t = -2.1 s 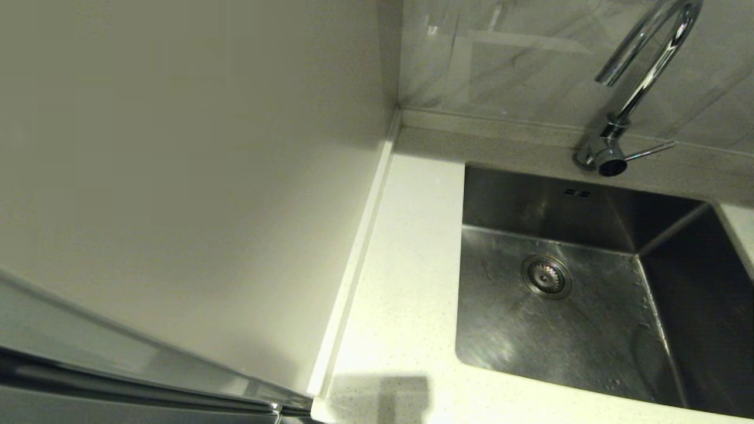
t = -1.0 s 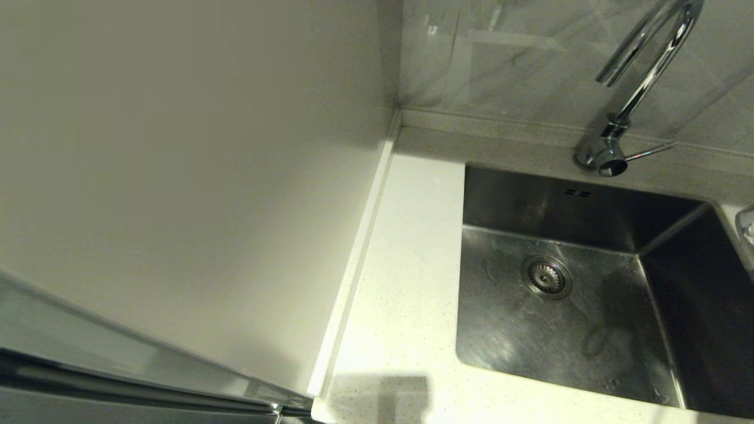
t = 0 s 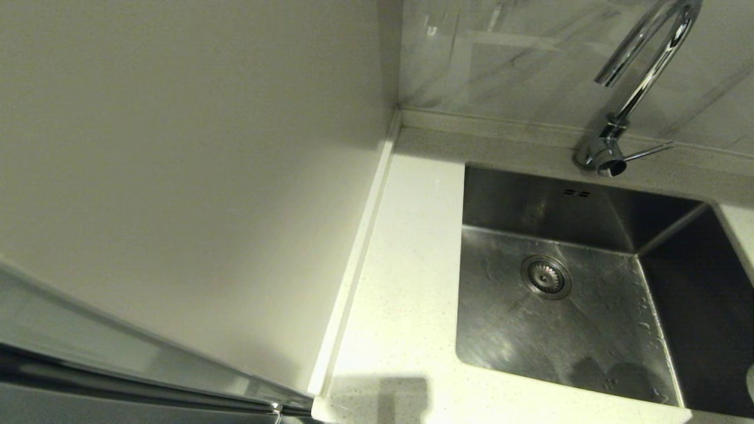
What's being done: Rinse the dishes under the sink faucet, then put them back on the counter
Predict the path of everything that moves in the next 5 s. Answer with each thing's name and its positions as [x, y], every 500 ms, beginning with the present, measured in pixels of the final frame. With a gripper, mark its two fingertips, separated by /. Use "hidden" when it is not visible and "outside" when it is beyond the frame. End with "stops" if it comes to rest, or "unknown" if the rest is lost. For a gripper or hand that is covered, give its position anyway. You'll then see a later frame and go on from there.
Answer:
light blue bowl: [753, 384] [672, 367] [618, 302] [604, 266] [599, 266] [600, 271] stops
robot's right gripper: outside [667, 416]/[668, 414] [598, 322]/[599, 321] [591, 273]/[593, 273] [588, 278]/[589, 277] [584, 278]/[592, 276] [581, 274]/[612, 267] [680, 236]/[749, 230] outside outside outside

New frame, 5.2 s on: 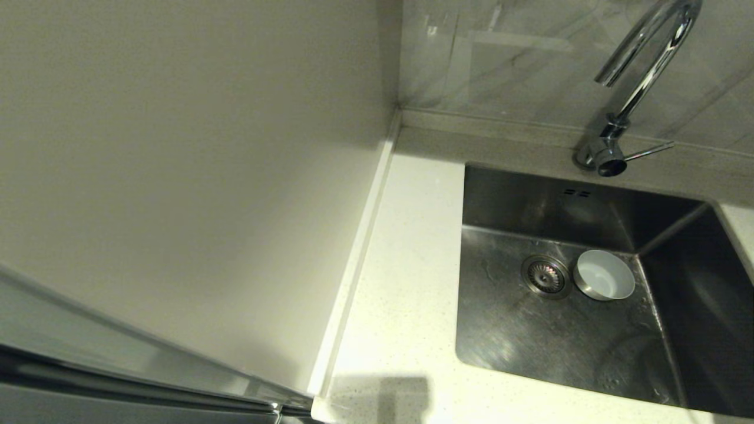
pink bowl: hidden hidden hidden hidden hidden hidden hidden [749, 305] [703, 301] [670, 314] [657, 329]
robot's right gripper: outside outside outside outside outside outside outside outside [667, 295]/[669, 295] [631, 310]/[633, 310] [628, 330]/[630, 330]

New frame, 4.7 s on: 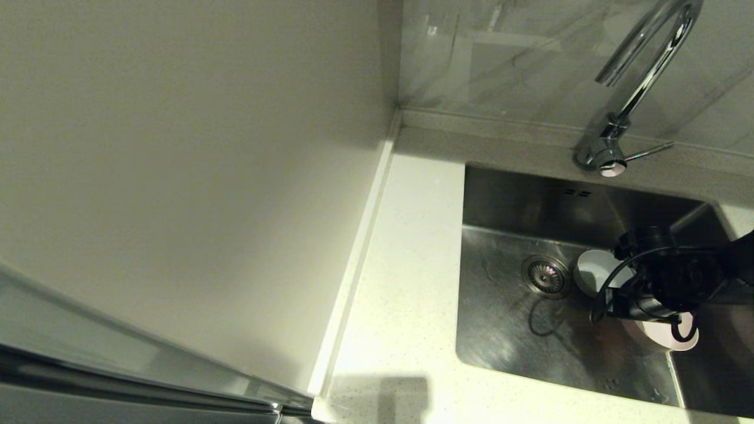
pink bowl: [660, 319] [656, 334] [650, 345] stops
robot's right gripper: [630, 318]/[631, 318] [628, 334]/[630, 334] [614, 329]/[647, 334] [661, 281]/[719, 293] outside outside outside outside outside outside outside

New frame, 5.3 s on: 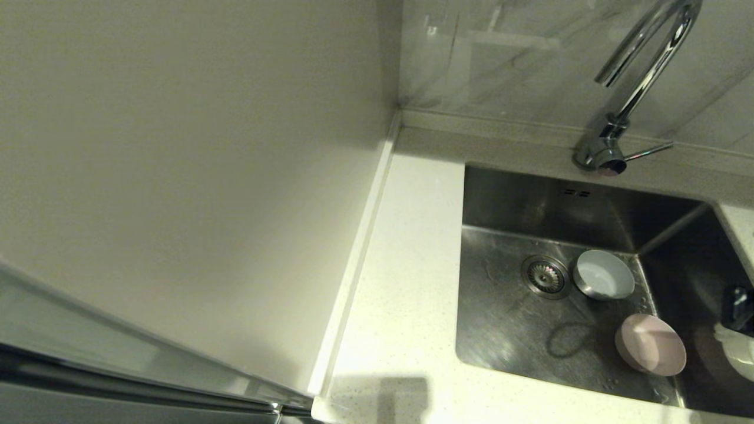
pale green bowl: [749, 349] [649, 309] [588, 304] [568, 311] [562, 312] stops
robot's right gripper: [737, 342]/[740, 343] [605, 297]/[607, 297] [552, 305]/[554, 305] [542, 315]/[544, 315] [533, 320]/[552, 322] [545, 303]/[587, 308] [655, 272]/[733, 288] outside stops

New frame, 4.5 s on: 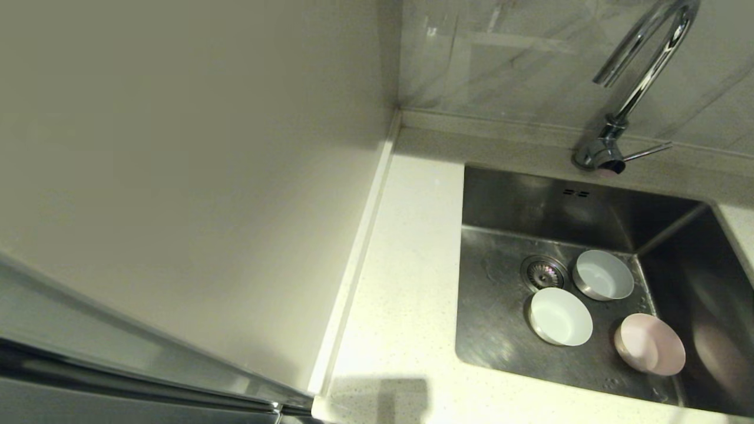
robot's right gripper: outside outside outside outside [707, 79]/[709, 79] [694, 104]/[696, 104] [683, 118]/[684, 118] [668, 135]/[670, 135] [664, 140]/[665, 141] [668, 143]/[670, 143] [670, 147]/[672, 147]

